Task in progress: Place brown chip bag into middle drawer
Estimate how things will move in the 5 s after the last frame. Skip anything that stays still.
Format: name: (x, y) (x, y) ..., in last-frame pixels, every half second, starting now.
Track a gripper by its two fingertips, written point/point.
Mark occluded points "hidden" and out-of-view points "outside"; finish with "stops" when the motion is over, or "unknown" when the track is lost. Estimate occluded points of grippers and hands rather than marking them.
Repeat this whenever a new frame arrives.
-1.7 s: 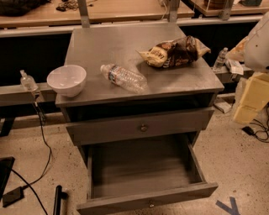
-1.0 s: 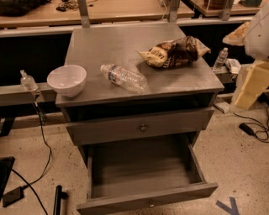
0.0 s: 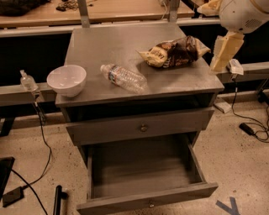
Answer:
brown chip bag: (174, 52) (174, 52) (174, 53) (174, 55) (174, 56) (173, 57) (179, 55) (190, 50) (207, 53) (219, 58) (224, 59)
robot gripper: (197, 10)/(214, 73) (182, 19)/(198, 74) (174, 28)/(188, 73) (169, 37)/(181, 71) (165, 46)/(174, 69) (166, 51)/(171, 64) (175, 48)/(178, 57) (189, 39)/(193, 48) (210, 38)/(215, 49) (224, 41)/(230, 54) (230, 42)/(237, 54)

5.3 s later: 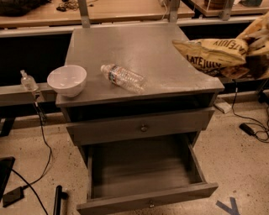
brown chip bag: (229, 59) (237, 70) (226, 79) (186, 110) (161, 145) (161, 149) (161, 151) (164, 161) (165, 168) (167, 175) (169, 174)
robot gripper: (235, 42)/(245, 55) (244, 53)/(257, 68) (235, 60)/(250, 76) (198, 94)/(212, 108) (169, 131)/(180, 143) (168, 135)/(180, 146) (167, 136)/(180, 148) (167, 147)/(178, 156) (168, 154)/(178, 163) (169, 162)/(177, 170) (170, 162)/(178, 169)

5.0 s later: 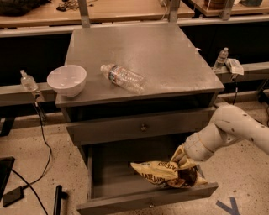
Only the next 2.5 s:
brown chip bag: (169, 174) (173, 169) (173, 166) (164, 177) (162, 178) (162, 178)
robot gripper: (170, 162)/(178, 169) (174, 157)/(180, 165) (173, 155)/(179, 162) (167, 151)/(176, 171) (172, 148)/(185, 178) (177, 149)/(191, 182)

